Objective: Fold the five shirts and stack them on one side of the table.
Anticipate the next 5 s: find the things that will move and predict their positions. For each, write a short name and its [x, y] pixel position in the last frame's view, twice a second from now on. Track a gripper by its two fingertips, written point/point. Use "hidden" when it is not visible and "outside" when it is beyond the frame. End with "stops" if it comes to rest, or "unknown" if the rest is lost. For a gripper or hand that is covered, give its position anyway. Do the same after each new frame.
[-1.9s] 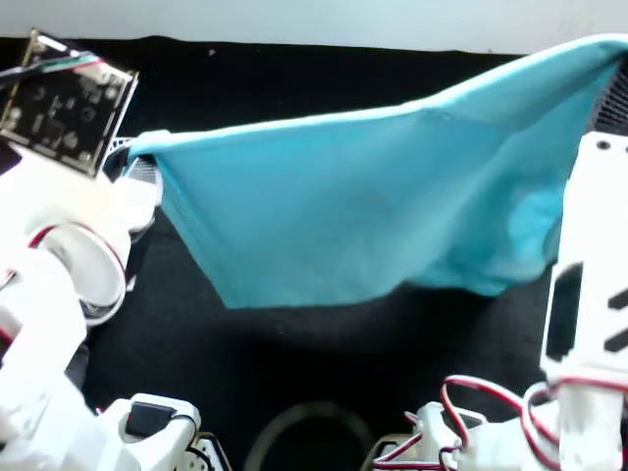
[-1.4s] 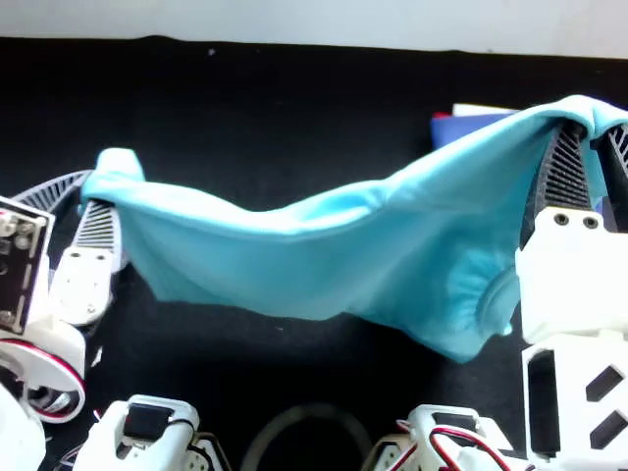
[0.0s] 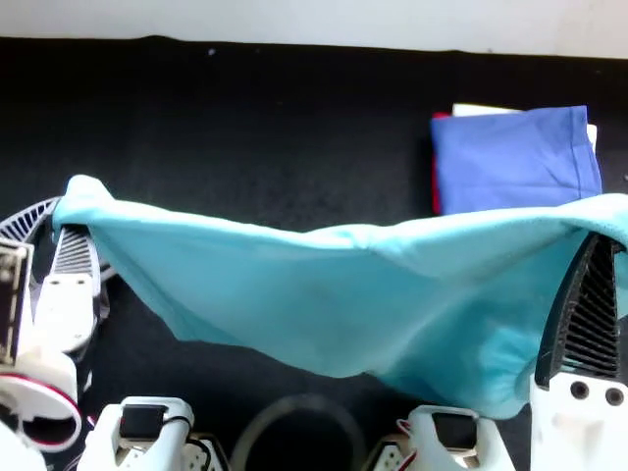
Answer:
turquoise printed T-shirt: [381, 292] [381, 319] [355, 241] [308, 206] [308, 231] [311, 247] [315, 253] [322, 263] [326, 270] stops
left gripper: [67, 201]/[77, 211] [42, 257]/[54, 271] [120, 184]/[129, 189] [134, 108]/[142, 110] [158, 145]/[165, 147] [168, 177]/[175, 180] [163, 201]/[169, 204] [166, 247]/[171, 250] [172, 295]/[178, 299] [174, 304]/[183, 311] [159, 273]/[181, 291]
right gripper: [601, 231]/[620, 235] [608, 259]/[626, 264] [527, 73]/[555, 75] [453, 69]/[461, 69] [411, 125]/[418, 124] [408, 152]/[414, 152] [431, 172]/[437, 172] [448, 228]/[455, 229] [453, 288]/[460, 289] [454, 302]/[463, 304] [442, 284]/[463, 286]

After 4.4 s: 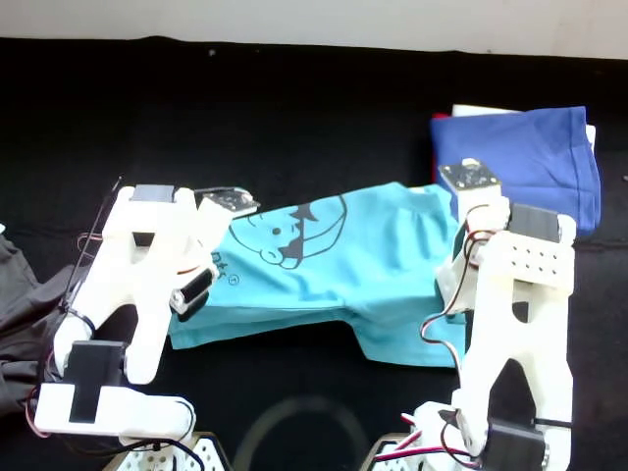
turquoise printed T-shirt: [328, 272] [324, 274] [322, 274] [315, 270] [312, 239] [312, 232] stops
left gripper: [178, 309]/[184, 313] [160, 285]/[182, 303] [154, 228]/[178, 242] [154, 237]/[164, 242] [162, 211]/[169, 214] [149, 192]/[168, 199] [160, 250]/[183, 260] [169, 292]/[193, 302] [172, 299]/[195, 309] stops
right gripper: [454, 305]/[461, 306] [450, 289]/[471, 293] [409, 262]/[432, 256] [399, 248]/[410, 245] [393, 208]/[401, 205] [399, 176]/[418, 174] [416, 164]/[438, 162] [422, 230]/[445, 226] [416, 278]/[440, 273] [408, 309]/[430, 301] [406, 310]/[423, 302]

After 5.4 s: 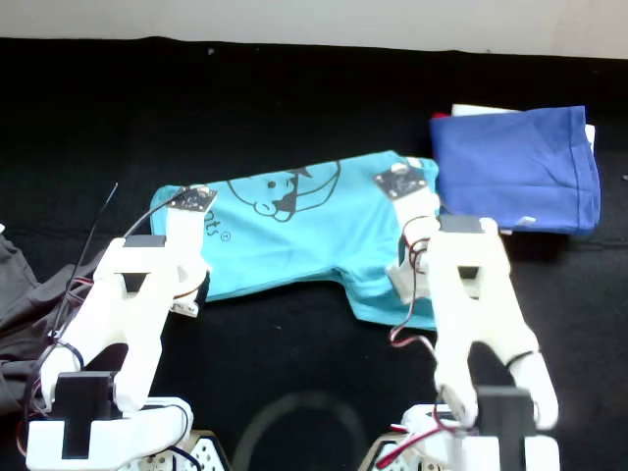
turquoise printed T-shirt: [312, 232] [312, 232] [312, 233] [312, 234] [312, 234] [312, 234] [311, 233] [304, 228] [297, 223] [292, 218] [293, 217]
right gripper: [410, 298]/[432, 291] [411, 307]/[431, 300] [411, 317]/[431, 309] [411, 324]/[430, 316] [408, 324]/[425, 315] [407, 327]/[419, 319] [410, 322]/[417, 318] [416, 278]/[423, 274] [408, 226]/[415, 223] [388, 184]/[394, 181] [384, 193]/[401, 188]

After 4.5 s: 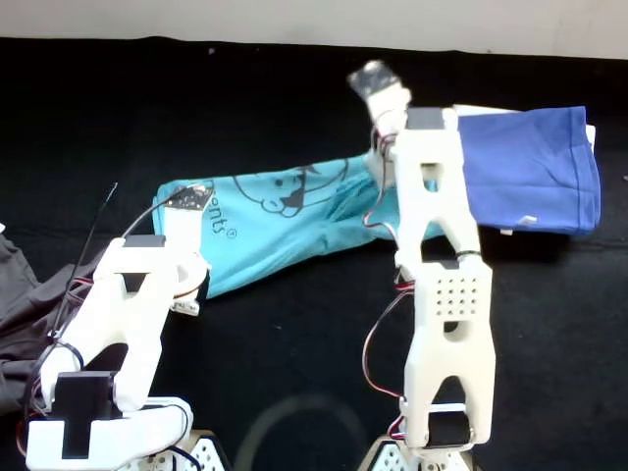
left gripper: [173, 299]/[196, 309] [173, 299]/[196, 309] [173, 299]/[196, 309] [172, 299]/[196, 309] [134, 285]/[158, 288] [67, 272]/[92, 266] [56, 273]/[81, 264] [72, 269]/[98, 260] [103, 260]/[133, 253] [135, 251]/[169, 246] [141, 244]/[166, 241]
right gripper: [388, 184]/[394, 181] [384, 193]/[401, 188] [405, 207]/[425, 203] [430, 225]/[449, 222] [384, 229]/[403, 223] [310, 244]/[329, 235] [302, 244]/[322, 234] [317, 240]/[338, 230] [351, 246]/[373, 237] [385, 252]/[408, 245] [410, 256]/[434, 251]

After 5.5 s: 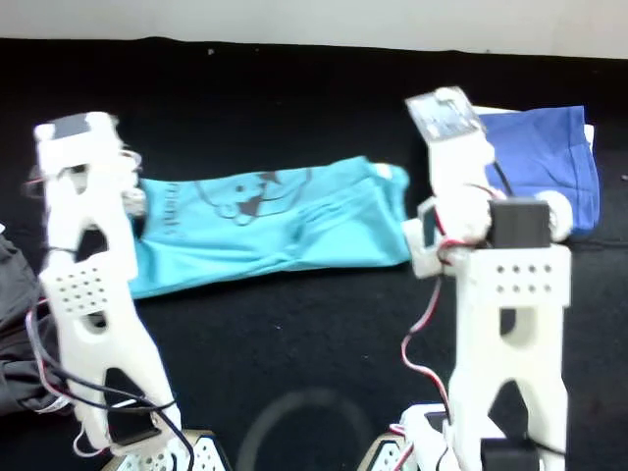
turquoise printed T-shirt: [260, 226] [253, 225] [295, 219] [323, 213] [328, 209] [331, 217] [331, 217] [331, 217] [333, 218] [340, 220] [341, 221]
left gripper: [129, 237]/[137, 236] [140, 216]/[148, 215] [254, 196]/[260, 198] [334, 184]/[340, 188] [355, 184]/[365, 191] [334, 194]/[361, 208] [342, 219]/[366, 235] [345, 221]/[367, 237] [320, 208]/[343, 221] [362, 226]/[383, 242] [365, 243]/[386, 260]
right gripper: [430, 260]/[454, 255] [481, 340]/[505, 344] [473, 356]/[498, 360] [471, 363]/[495, 367] stops

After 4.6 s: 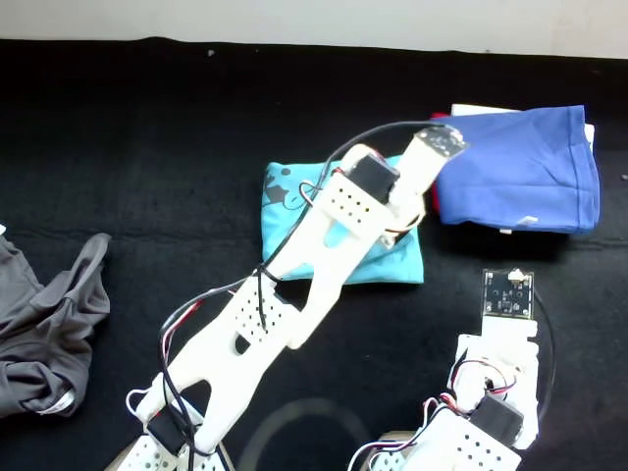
turquoise printed T-shirt: [341, 221] [341, 221] [342, 221] [343, 221] [333, 217] [331, 217] [331, 217] [328, 215] stops
left gripper: [371, 230]/[391, 246] [364, 246]/[385, 264] [318, 224]/[333, 234] [273, 201]/[281, 204] [256, 196]/[264, 199] [242, 183]/[259, 188] [246, 192]/[263, 197] [247, 193]/[257, 197] [233, 181]/[248, 185] [223, 181]/[244, 185] [240, 229]/[260, 235]
right gripper: [469, 359]/[494, 363] [469, 359]/[494, 363] [469, 359]/[494, 363] [469, 359]/[494, 363] [469, 359]/[494, 363] [451, 326]/[476, 326] [394, 285]/[419, 282] [394, 280]/[418, 278] [409, 237]/[433, 236] [402, 178]/[427, 176] [379, 164]/[402, 161]

